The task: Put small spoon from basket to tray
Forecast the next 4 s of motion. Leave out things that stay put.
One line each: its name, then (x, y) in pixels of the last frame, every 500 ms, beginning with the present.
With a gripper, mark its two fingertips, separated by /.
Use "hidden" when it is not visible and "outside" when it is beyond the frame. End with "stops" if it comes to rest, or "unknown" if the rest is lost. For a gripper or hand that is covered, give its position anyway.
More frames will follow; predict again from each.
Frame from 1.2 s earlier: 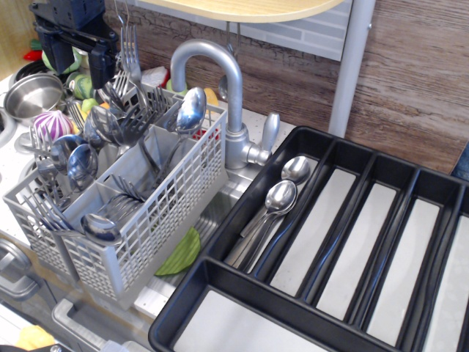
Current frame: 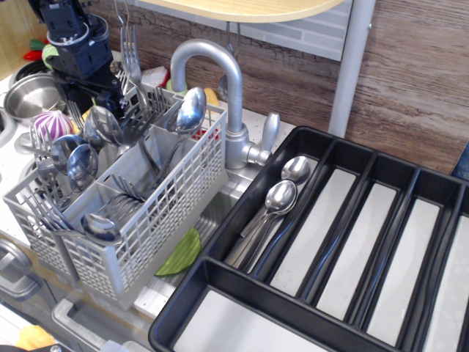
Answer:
small metal spoon: (93, 139) (85, 137) (71, 86) (71, 52) (127, 80) (194, 118) (262, 155) (250, 183) (243, 194)
black robot gripper: (79, 121)/(114, 133) (84, 130)/(104, 137) (88, 77)/(101, 78) outside outside outside (267, 103)/(279, 100) (254, 151)/(265, 148) (241, 176)/(257, 172)

